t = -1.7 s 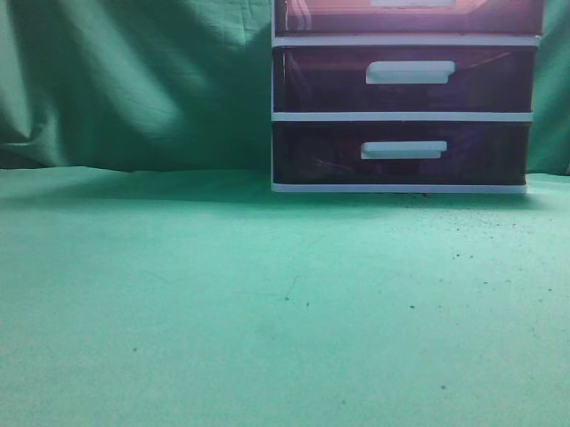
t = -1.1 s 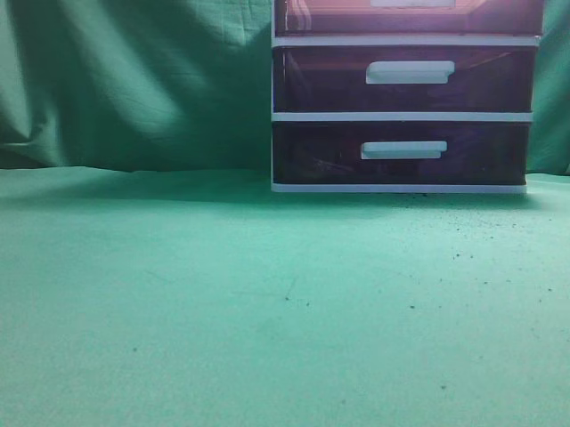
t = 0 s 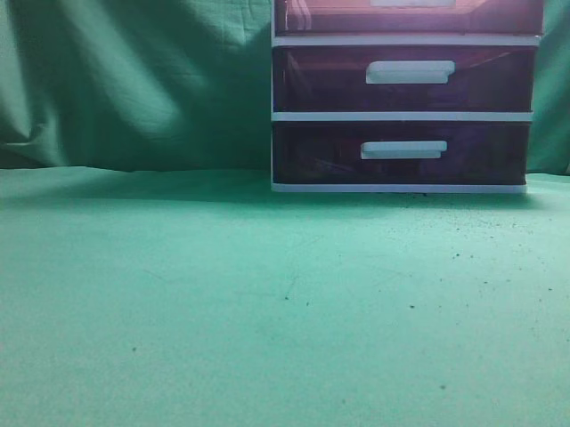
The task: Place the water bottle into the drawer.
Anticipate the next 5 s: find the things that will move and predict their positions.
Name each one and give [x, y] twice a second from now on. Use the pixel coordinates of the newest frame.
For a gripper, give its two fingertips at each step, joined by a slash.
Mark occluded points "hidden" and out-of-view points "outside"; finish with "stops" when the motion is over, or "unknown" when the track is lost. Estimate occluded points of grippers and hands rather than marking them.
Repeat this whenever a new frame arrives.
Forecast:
clear plastic water bottle: hidden hidden hidden hidden hidden [56, 13] [93, 8] [81, 9] [74, 12] [75, 20] [75, 25]

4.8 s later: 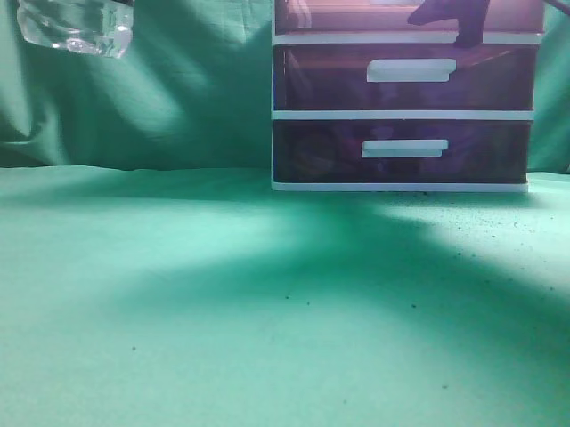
clear plastic water bottle: [76, 26] [74, 25] [72, 24] [71, 21] hidden hidden hidden hidden hidden [412, 11] [402, 12]

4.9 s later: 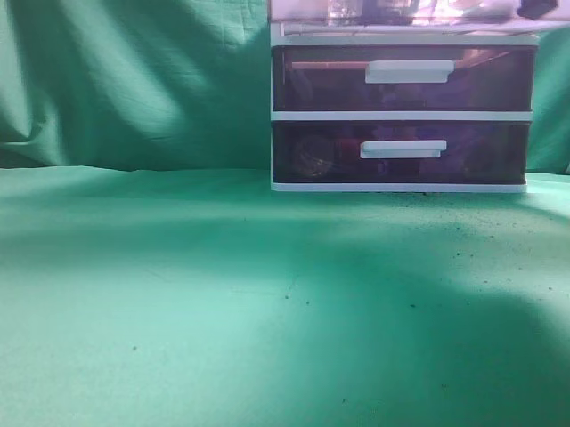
clear plastic water bottle: [405, 11] [392, 15] hidden hidden hidden hidden hidden hidden hidden hidden hidden
black robot gripper: outside outside [408, 2]/[415, 0] outside [392, 4]/[399, 0] outside outside outside outside outside outside

